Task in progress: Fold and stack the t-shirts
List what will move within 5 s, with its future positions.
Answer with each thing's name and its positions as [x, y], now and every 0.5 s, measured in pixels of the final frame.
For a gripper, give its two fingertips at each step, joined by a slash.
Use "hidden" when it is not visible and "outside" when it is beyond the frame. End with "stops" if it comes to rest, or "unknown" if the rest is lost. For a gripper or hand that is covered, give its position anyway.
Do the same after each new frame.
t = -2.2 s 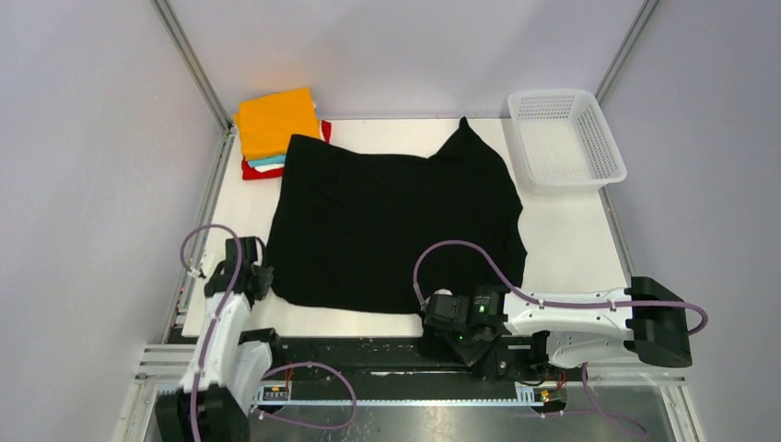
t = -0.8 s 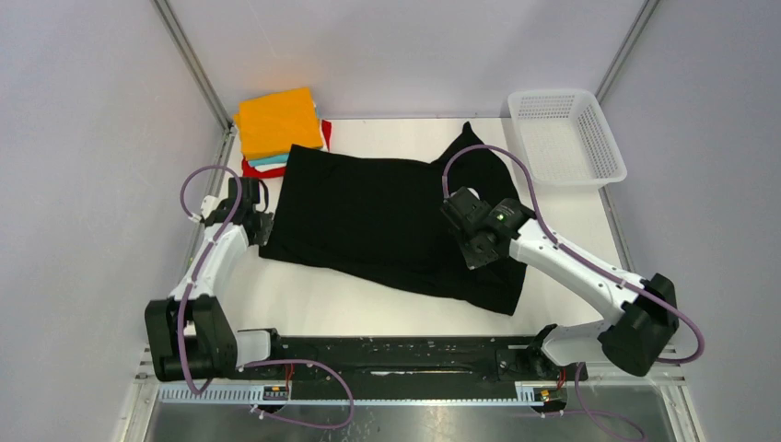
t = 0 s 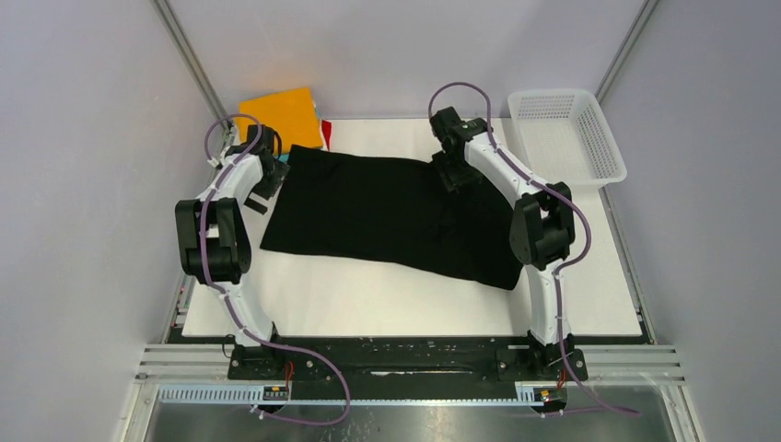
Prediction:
black t-shirt: [398, 208] [398, 211] [398, 215] [398, 237] [400, 266] [400, 281] stops
robot's left gripper: [264, 210]/[280, 182] [276, 217]/[296, 190] [285, 225]/[306, 201] [277, 268]/[300, 243] [267, 305]/[291, 276] [267, 248]/[291, 222] [273, 225]/[294, 209] [278, 225]/[288, 218] [281, 225]/[282, 225] [277, 219]/[278, 219] [277, 217]/[278, 216]
robot's right gripper: [457, 191]/[478, 181] [441, 233]/[472, 230] [421, 231]/[449, 233] [425, 277]/[454, 277] [436, 309]/[466, 308] [405, 246]/[436, 245] [439, 214]/[471, 218] [451, 217]/[482, 222] [454, 179]/[486, 184] [454, 177]/[481, 179] [460, 184]/[467, 185]

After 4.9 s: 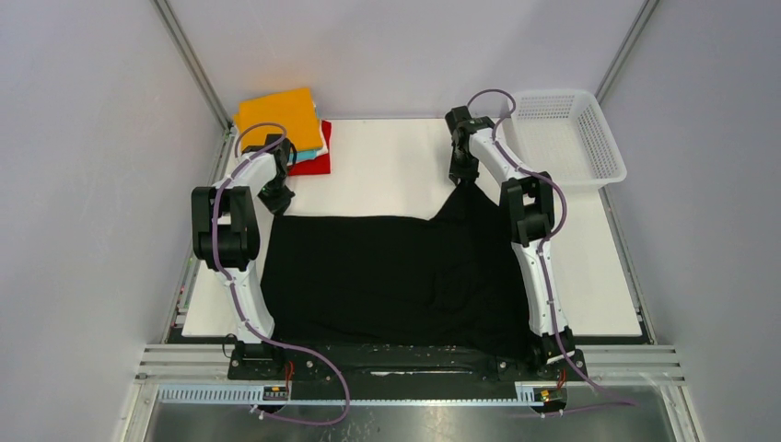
black t-shirt: [400, 280] [400, 274] [400, 270] [398, 277] [395, 286] [393, 289] [392, 289] [388, 281] [388, 251] [405, 234] [419, 233]
robot's left gripper: [277, 217]/[278, 216] [275, 212]/[276, 212] [273, 209]/[274, 208] [265, 220]/[265, 220] [265, 227]/[266, 226] [258, 245]/[262, 241] [246, 244]/[270, 216] [285, 267]/[312, 245] [300, 275]/[326, 252] [351, 282]/[377, 259] [407, 295]/[437, 278]
robot's right gripper: [458, 184]/[466, 185] [470, 181]/[470, 181] [478, 191]/[478, 191] [488, 241]/[488, 241] [489, 276]/[489, 276] [474, 326]/[479, 328] [460, 298]/[492, 301] [441, 288]/[471, 300] [437, 204]/[459, 223] [424, 159]/[448, 172] [416, 136]/[435, 153]

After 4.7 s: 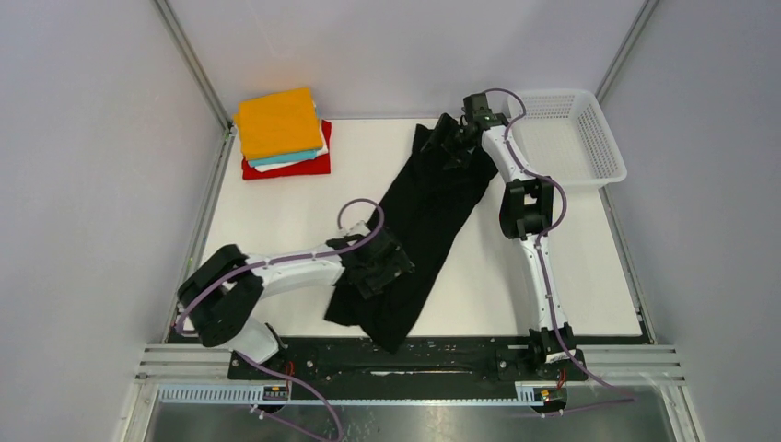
black t-shirt: [415, 232] [421, 234] [425, 236] [425, 236] [424, 239] [424, 238] [428, 217] [430, 205] stops
robot's left gripper: [382, 290]/[411, 270] [402, 282]/[435, 269] [332, 312]/[361, 305] [360, 316]/[369, 314] [359, 325]/[360, 325] [371, 307]/[372, 307] [380, 247]/[381, 247] [389, 209]/[390, 208] [390, 190]/[409, 186] [354, 202]/[387, 194] [333, 248]/[366, 237]
robot's right gripper: [421, 152]/[442, 167] [424, 132]/[446, 147] [446, 257]/[477, 265] [437, 339]/[457, 342] [434, 346]/[434, 346] [434, 342]/[434, 342] [442, 273]/[442, 273] [450, 234]/[450, 234] [453, 204]/[458, 209] [449, 205]/[471, 218] [399, 224]/[422, 230]

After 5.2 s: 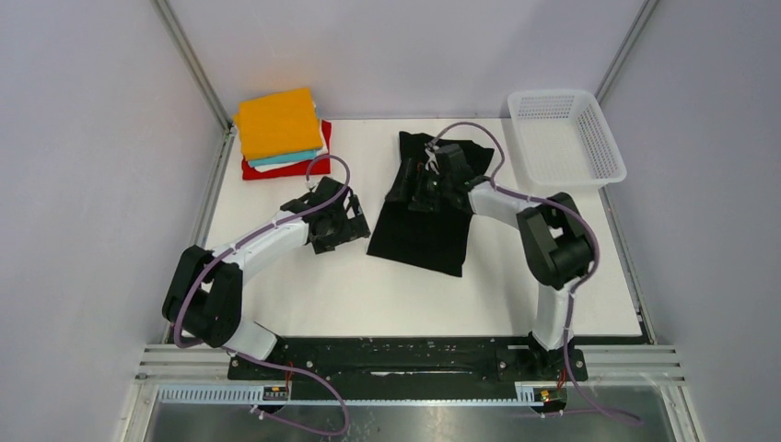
black t-shirt: [431, 204] [431, 204] [432, 203] [431, 203] [422, 212] [412, 226] [400, 244] [400, 238] [403, 225] [406, 216] [406, 216]
robot's left gripper: [334, 247]/[366, 234] [343, 253]/[373, 241] [373, 250]/[381, 247] [379, 252]/[379, 252] [368, 260]/[369, 260] [355, 276]/[356, 276] [337, 279]/[338, 279] [349, 219]/[350, 219] [364, 182]/[365, 181] [377, 174]/[379, 173] [357, 178]/[387, 166]
robot's right gripper: [387, 197]/[410, 205] [418, 172]/[441, 184] [449, 263]/[473, 274] [454, 274]/[458, 276] [453, 283]/[453, 283] [447, 297]/[447, 297] [435, 322]/[435, 322] [453, 265]/[453, 265] [463, 217]/[463, 217] [468, 201]/[468, 201] [451, 190]/[476, 200]

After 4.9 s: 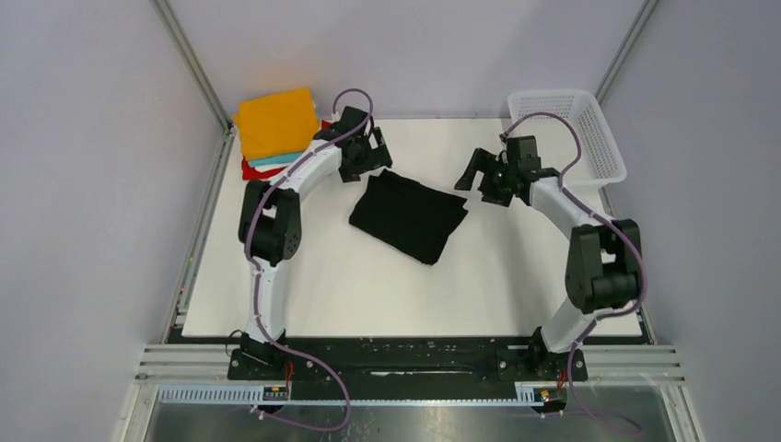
black t-shirt: [406, 216] [404, 217] [401, 240] [398, 258] [404, 258] [402, 237] [374, 175] [334, 136] [309, 118] [292, 116] [286, 115]
robot's left gripper: [361, 177]/[390, 165] [376, 209]/[403, 197] [376, 253]/[402, 241] [343, 261]/[375, 249] [355, 251]/[377, 244] [368, 227]/[370, 227] [348, 152]/[350, 153] [321, 96]/[323, 97] [293, 75]/[296, 76] [260, 92]/[263, 92] [249, 101]/[251, 101]
robot's right gripper: [455, 186]/[481, 197] [395, 221]/[414, 231] [412, 265]/[427, 275] [431, 257]/[451, 260] [443, 268]/[469, 271] [452, 269]/[480, 271] [465, 258]/[496, 259] [467, 260]/[499, 261] stops

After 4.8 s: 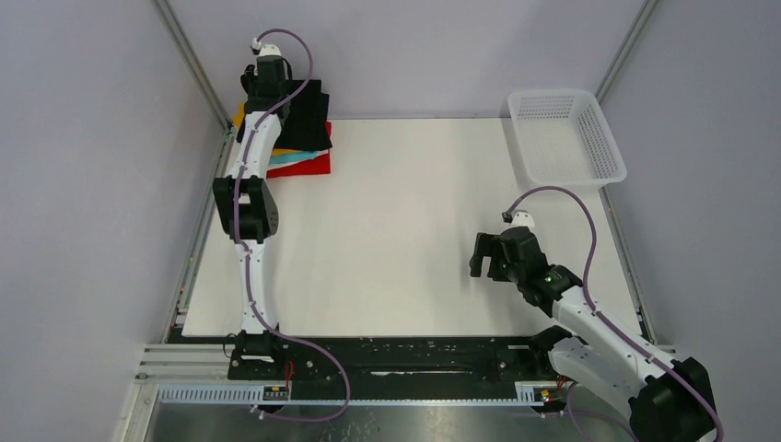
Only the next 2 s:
robot's left gripper: [251, 98]/[253, 98] [246, 100]/[249, 100] [223, 102]/[255, 96] [250, 125]/[285, 109] [289, 242]/[324, 229]
robot's right gripper: [471, 262]/[504, 264] [472, 259]/[505, 261] [475, 257]/[508, 260] [483, 250]/[518, 255] [497, 249]/[531, 259]

